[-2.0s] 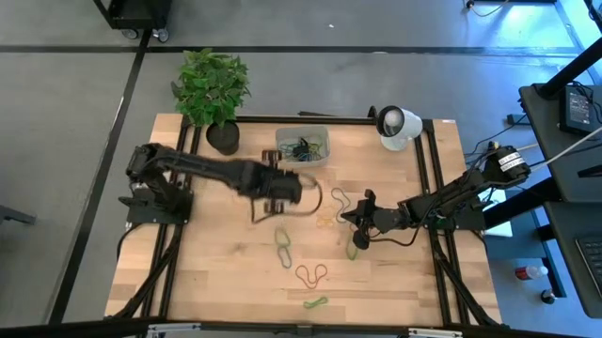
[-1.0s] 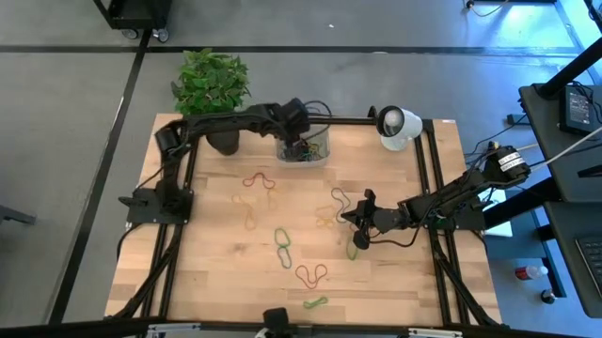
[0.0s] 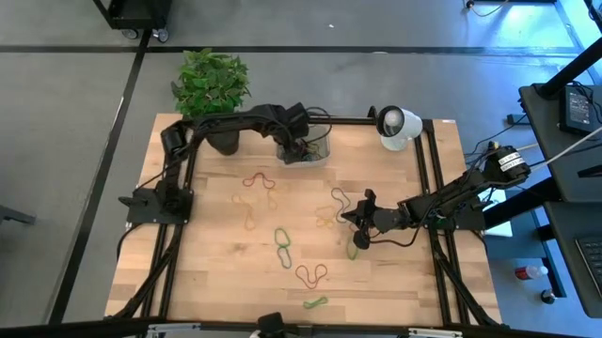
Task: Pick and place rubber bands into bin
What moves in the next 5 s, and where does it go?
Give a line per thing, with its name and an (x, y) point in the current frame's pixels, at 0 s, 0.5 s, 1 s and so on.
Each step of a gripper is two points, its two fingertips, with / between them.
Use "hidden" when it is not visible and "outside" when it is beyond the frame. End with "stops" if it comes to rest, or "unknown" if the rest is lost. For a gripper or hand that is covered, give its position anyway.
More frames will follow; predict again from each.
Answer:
robot's left gripper: (292, 140)/(294, 148) (275, 165)/(276, 167) (250, 193)/(250, 193) (251, 198)/(251, 198) (255, 198)/(255, 198) (255, 198)/(255, 198) (255, 196)/(255, 196) (255, 191)/(255, 191) stops
robot's right gripper: (342, 216)/(342, 216) (341, 216)/(342, 216) (333, 204)/(335, 200) (342, 187)/(346, 182) (343, 194)/(346, 191) (342, 196)/(344, 193) (342, 192)/(342, 192) (324, 162)/(324, 162) (308, 131)/(308, 131) (292, 140)/(292, 140) (302, 147)/(305, 143)

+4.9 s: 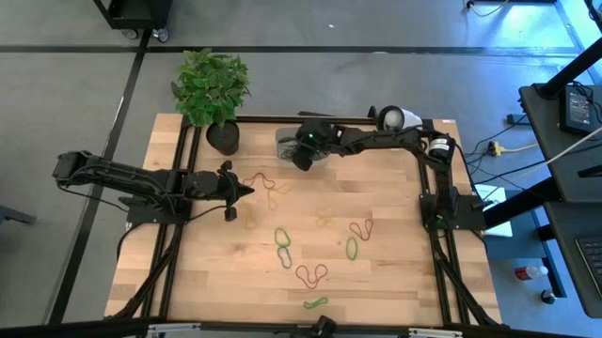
red rubber band: (259, 180) (259, 180) (259, 180) (259, 180) (259, 180) (259, 180) (259, 180) (260, 180) (272, 171) (291, 154) (297, 149)
robot's left gripper: (254, 191)/(255, 191) (254, 191)/(255, 191) (255, 190)/(255, 190) (257, 183)/(257, 183) (250, 180)/(251, 183) (244, 175)/(248, 180) (248, 181)/(248, 182) (255, 180)/(255, 180) (272, 165)/(272, 165) (290, 136)/(290, 136) (297, 143)/(297, 144)
robot's right gripper: (299, 144)/(301, 142) (310, 150)/(314, 143) (338, 171)/(338, 171) (354, 206)/(354, 206) stops

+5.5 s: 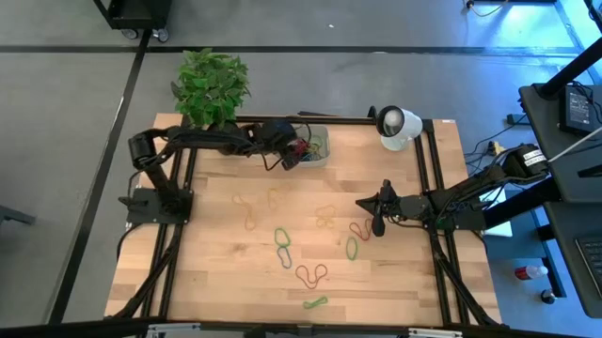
robot's left gripper: (293, 140)/(296, 146) (273, 165)/(275, 168) (255, 198)/(255, 198) stops
robot's right gripper: (356, 203)/(356, 203) (356, 203)/(356, 202) (344, 203)/(344, 203) (327, 212)/(328, 208) (323, 211)/(325, 204) (326, 209)/(327, 207) (326, 192)/(326, 192) (314, 136)/(314, 136) (306, 144)/(306, 144) (308, 146)/(309, 144) (310, 144)/(315, 136)

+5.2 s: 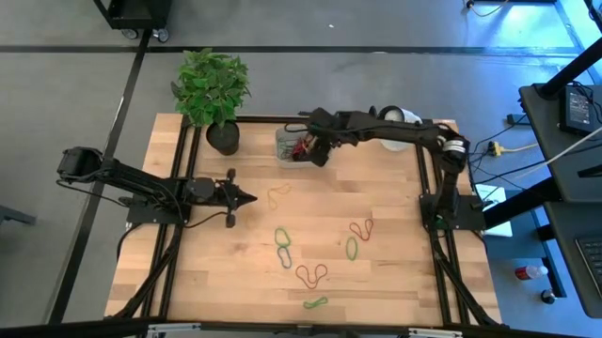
green rubber band: (282, 237) (282, 237) (282, 237) (282, 237) hidden hidden hidden (302, 149) stops
robot's left gripper: (258, 199)/(258, 199) (258, 194)/(258, 194) (275, 213)/(275, 213) (285, 228)/(285, 234) (282, 228)/(282, 234) (287, 207)/(287, 207) (300, 145)/(300, 145) (296, 136)/(298, 139) (277, 136)/(282, 143) (245, 165)/(250, 171) (228, 192)/(233, 195)
robot's right gripper: (318, 145)/(322, 138) (354, 187)/(355, 187) (355, 205)/(355, 205) stops

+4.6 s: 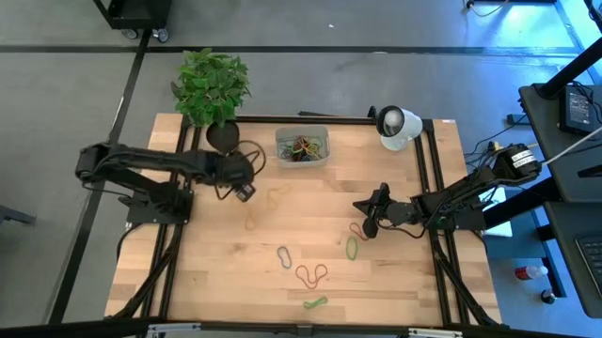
yellow rubber band: (245, 211) (245, 211) (245, 211) (247, 208) (255, 198) (280, 161) (295, 148) stops
robot's left gripper: (239, 174)/(244, 178) (228, 192)/(232, 196) (229, 192)/(234, 195) (235, 197)/(235, 197) (262, 187)/(262, 187) (278, 145)/(278, 145) (289, 123)/(289, 123) (293, 143)/(295, 145) (283, 143)/(288, 150) (265, 176)/(266, 178) (255, 205)/(255, 205)

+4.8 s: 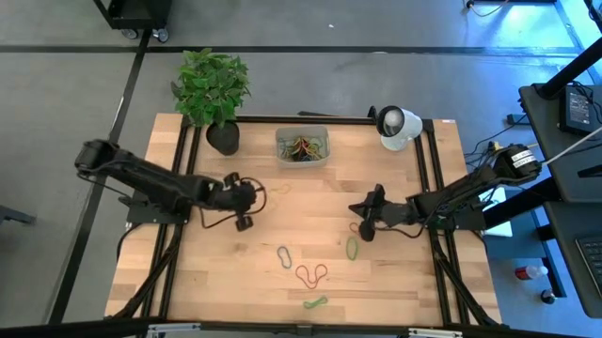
green rubber band: (352, 248) (352, 248) hidden hidden hidden hidden hidden hidden (315, 146) stops
robot's right gripper: (349, 208)/(349, 208) (350, 233)/(350, 232) (352, 244)/(353, 237) (345, 233)/(345, 233) (319, 165)/(319, 164) (317, 133)/(317, 133) (315, 139)/(318, 134) (327, 138)/(330, 133) (358, 184)/(358, 184) (370, 220)/(372, 216) (370, 220)/(372, 216)

